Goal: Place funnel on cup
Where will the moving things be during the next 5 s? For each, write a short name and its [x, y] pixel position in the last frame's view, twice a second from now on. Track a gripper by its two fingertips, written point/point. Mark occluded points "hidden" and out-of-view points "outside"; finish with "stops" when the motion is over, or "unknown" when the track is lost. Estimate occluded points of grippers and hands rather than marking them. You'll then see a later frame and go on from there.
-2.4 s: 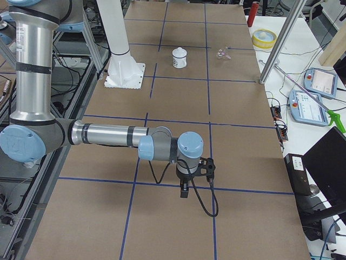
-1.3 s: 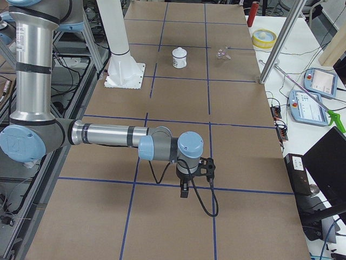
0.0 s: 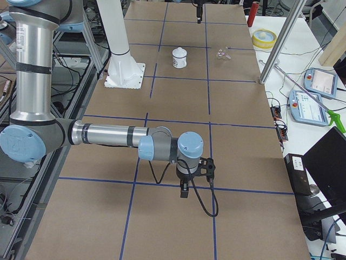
white round lid: [180, 52] [180, 52] [180, 52] [180, 52] [180, 52] [180, 52] [180, 52] [180, 52] [180, 50] [183, 39] [186, 29]
robot's left gripper: [199, 24]/[198, 26] [190, 38]/[190, 43] [182, 44]/[183, 51] [181, 46]/[182, 52] [181, 46]/[181, 53] [181, 47]/[181, 53] [181, 48]/[181, 53] [180, 49]/[180, 53] [179, 50]/[179, 54] [180, 44]/[180, 46] [186, 24]/[185, 27]

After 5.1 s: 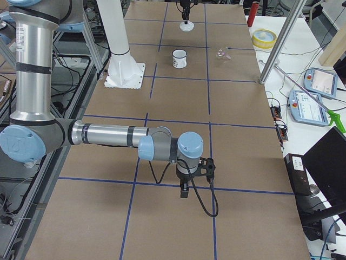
white round lid: [187, 26] [184, 37] [182, 47] stops
robot's left gripper: [187, 25]/[185, 27] [188, 38]/[187, 40] [182, 48]/[181, 50] [181, 49]/[179, 51] [185, 42]/[183, 47] [196, 38]/[200, 40] [207, 47]/[215, 45] [217, 51]/[225, 47] [222, 52]/[231, 46] [227, 50]/[229, 49] [229, 48]/[229, 48]

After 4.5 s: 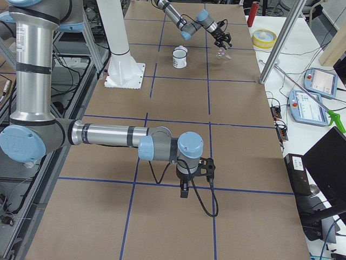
clear funnel: [223, 54] [224, 51] [226, 48] [218, 44] [202, 38] [189, 35] [184, 40] [180, 45] [177, 49] [177, 51] [178, 52]
robot's left gripper: [226, 51]/[229, 49] [228, 49]/[229, 49] [229, 44]/[229, 44] [219, 35]/[219, 35] [203, 30]/[203, 30] [187, 34]/[188, 34] [184, 40]/[184, 41] [182, 48]/[182, 48] [180, 54]/[180, 54] stops

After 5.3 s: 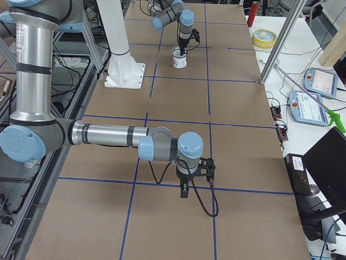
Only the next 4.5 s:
robot's left gripper: [180, 57]/[180, 57] [179, 49]/[182, 57] [189, 28]/[188, 34] [201, 5]/[198, 10] outside outside stops

